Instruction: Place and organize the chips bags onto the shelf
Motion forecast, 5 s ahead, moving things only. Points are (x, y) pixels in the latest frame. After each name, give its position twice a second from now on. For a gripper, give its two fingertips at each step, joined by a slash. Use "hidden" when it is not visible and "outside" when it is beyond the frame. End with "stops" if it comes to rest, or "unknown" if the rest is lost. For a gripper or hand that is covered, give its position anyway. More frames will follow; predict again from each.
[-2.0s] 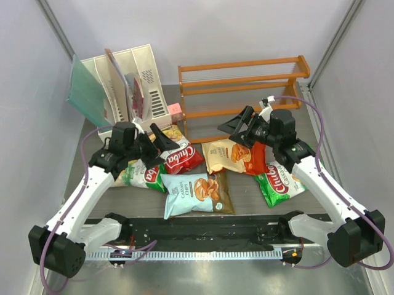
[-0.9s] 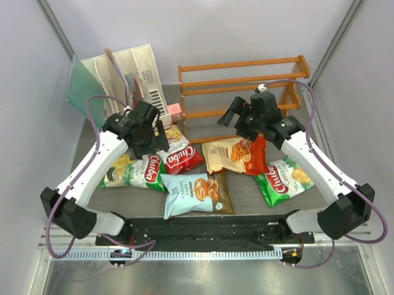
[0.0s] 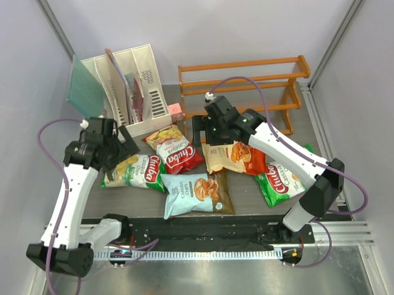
light blue cassava chips bag: (198, 194) (198, 194) (198, 194) (198, 194) (198, 194) (198, 194) (198, 194) (196, 194) (191, 188) (176, 173) (170, 166)
robot's left gripper: (117, 164)/(138, 151) (131, 179)/(146, 162) (147, 194)/(160, 178) (155, 199)/(172, 187) (157, 204)/(176, 194) (167, 198)/(184, 189) (175, 199)/(190, 193) (183, 193)/(186, 192) (182, 184)/(183, 184) (167, 175)/(169, 175) (164, 163)/(166, 163)
robot's right gripper: (194, 144)/(216, 143) (191, 152)/(212, 149) (195, 172)/(215, 167) (195, 184)/(215, 178) (201, 192)/(220, 187) (197, 195)/(217, 191) (195, 196)/(215, 191) (196, 195)/(215, 190) (194, 183)/(214, 177) (199, 167)/(219, 162) (211, 176)/(229, 175)

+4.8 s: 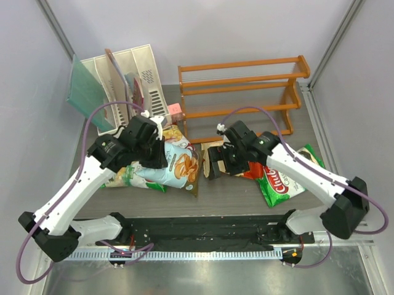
light blue cassava chips bag: (169, 167) (171, 164) (174, 164) (176, 164) (178, 160) (180, 155) (184, 151) (190, 147) (196, 139) (196, 127) (192, 119)
robot's left gripper: (165, 164)/(167, 164) (165, 158)/(166, 158) (166, 161)/(167, 160) (165, 158)/(166, 157) (165, 153)/(166, 153) (167, 147)/(168, 147) (164, 149)/(171, 142) (154, 141)/(168, 130) (155, 150)/(168, 138) (178, 149)/(193, 140) (181, 134)/(197, 125)
robot's right gripper: (210, 178)/(230, 174) (201, 167)/(217, 166) (190, 157)/(201, 160) (192, 152)/(202, 157) (200, 155)/(210, 162) (197, 149)/(202, 158) (201, 152)/(202, 153) (211, 146)/(212, 146) (216, 139)/(217, 140) (215, 127)/(215, 128) (206, 127)/(206, 128)

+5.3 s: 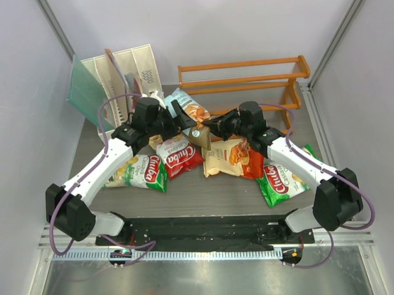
light blue cassava chips bag: (189, 117) (184, 115) (184, 116) (183, 120) (182, 123) (181, 124) (181, 125) (192, 125) (215, 119) (239, 114) (271, 104)
robot's left gripper: (181, 131)/(196, 123) (186, 126)/(190, 124) (185, 124)/(186, 124) (186, 127)/(186, 127) (183, 128)/(183, 128) (182, 130)/(182, 129) (184, 132)/(184, 131) (177, 141)/(185, 134) (166, 137)/(178, 129) (162, 137)/(174, 129) (160, 136)/(173, 127)
robot's right gripper: (202, 125)/(202, 126) (198, 126)/(198, 127) (196, 124)/(198, 138) (196, 125)/(200, 142) (193, 133)/(201, 147) (194, 135)/(202, 149) (194, 130)/(201, 143) (197, 138)/(198, 138) (226, 129)/(227, 130) (254, 121)/(255, 122) (280, 112)/(281, 114)

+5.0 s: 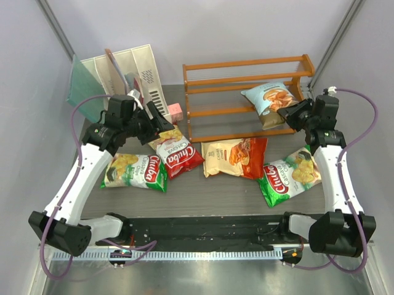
light blue cassava chips bag: (272, 103) (279, 94) (282, 88) (283, 91) stops
robot's left gripper: (160, 135)/(173, 127) (160, 136)/(173, 127) (157, 140)/(170, 131) (158, 142)/(171, 133) (158, 144)/(171, 135) (159, 144)/(171, 135) (168, 150)/(181, 143) (192, 149)/(206, 146) (195, 147)/(210, 145) stops
robot's right gripper: (281, 111)/(282, 113) (287, 101)/(288, 103) (289, 100)/(290, 101) (288, 101)/(289, 103) (287, 101)/(291, 114) (289, 111)/(296, 126) (287, 126)/(295, 141) (260, 151)/(275, 164) (253, 152)/(268, 163) (249, 158)/(258, 164) (254, 165)/(254, 165)

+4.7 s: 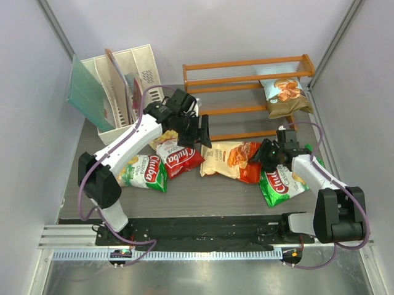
orange and cream cassava chips bag: (231, 161) (235, 160) (239, 159) (246, 161) (250, 163) (251, 162) (252, 162) (251, 164) (251, 165) (251, 166) (250, 139)
robot's left gripper: (196, 148)/(211, 146) (195, 154)/(210, 152) (208, 167)/(225, 165) (212, 178)/(229, 170) (225, 178)/(241, 169) (233, 172)/(246, 162) (243, 165)/(243, 165) (243, 167)/(243, 167) (241, 171)/(241, 171) (233, 178)/(245, 173) (202, 155)/(215, 148)
robot's right gripper: (249, 162)/(257, 167) (256, 160)/(256, 160) (256, 159)/(256, 159) (258, 165)/(258, 165) (261, 169)/(261, 169) (260, 169)/(260, 169) (258, 163)/(261, 173) (255, 165)/(261, 182) (254, 167)/(258, 180) (258, 171)/(258, 172) (261, 143)/(262, 144)

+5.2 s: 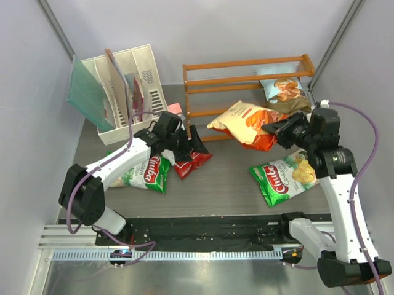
orange and cream cassava chips bag: (249, 125) (273, 89) (294, 56) (292, 58) (283, 58) (282, 57) (284, 60) (286, 63) (285, 62) (286, 62) (288, 65)
robot's left gripper: (194, 160)/(208, 153) (178, 154)/(192, 146) (173, 153)/(187, 144) (170, 152)/(184, 143) (170, 155)/(184, 146) (169, 158)/(183, 149) (169, 158)/(183, 149) (169, 160)/(183, 151) (168, 162)/(182, 153) (170, 161)/(184, 153) (170, 159)/(184, 151)
robot's right gripper: (263, 127)/(264, 128) (273, 87)/(273, 87) (308, 58)/(308, 58) (305, 63)/(305, 63) (291, 64)/(291, 65) (292, 66)/(292, 67) (286, 71)/(291, 86) (287, 75)/(293, 91) (289, 71)/(295, 89) (290, 60)/(296, 79) (282, 104)/(289, 122)

